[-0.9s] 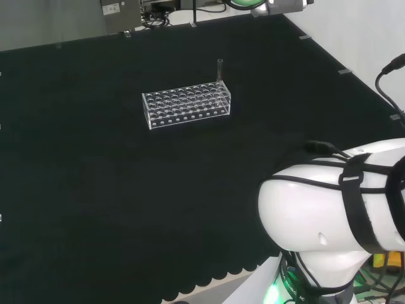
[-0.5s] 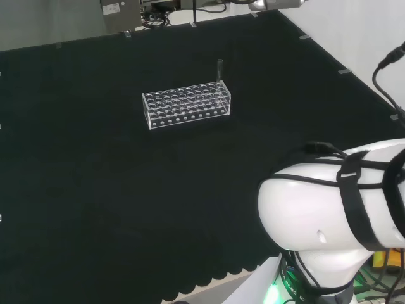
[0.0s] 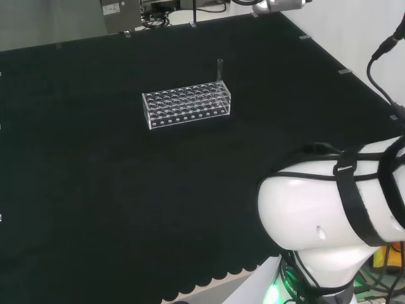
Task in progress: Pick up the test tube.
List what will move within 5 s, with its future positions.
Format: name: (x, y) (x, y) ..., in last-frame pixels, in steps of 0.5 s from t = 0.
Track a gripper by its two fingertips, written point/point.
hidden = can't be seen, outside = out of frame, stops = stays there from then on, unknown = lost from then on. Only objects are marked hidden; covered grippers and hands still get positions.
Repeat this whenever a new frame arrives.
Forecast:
robot gripper: outside (211, 18)/(206, 13) (216, 33)/(211, 27) (218, 44)/(214, 39) (217, 53)/(213, 47) (219, 69)/(214, 62) (218, 78)/(214, 71) (216, 83)/(212, 76) (214, 84)/(211, 76) (215, 82)/(211, 74) (216, 78)/(211, 70)

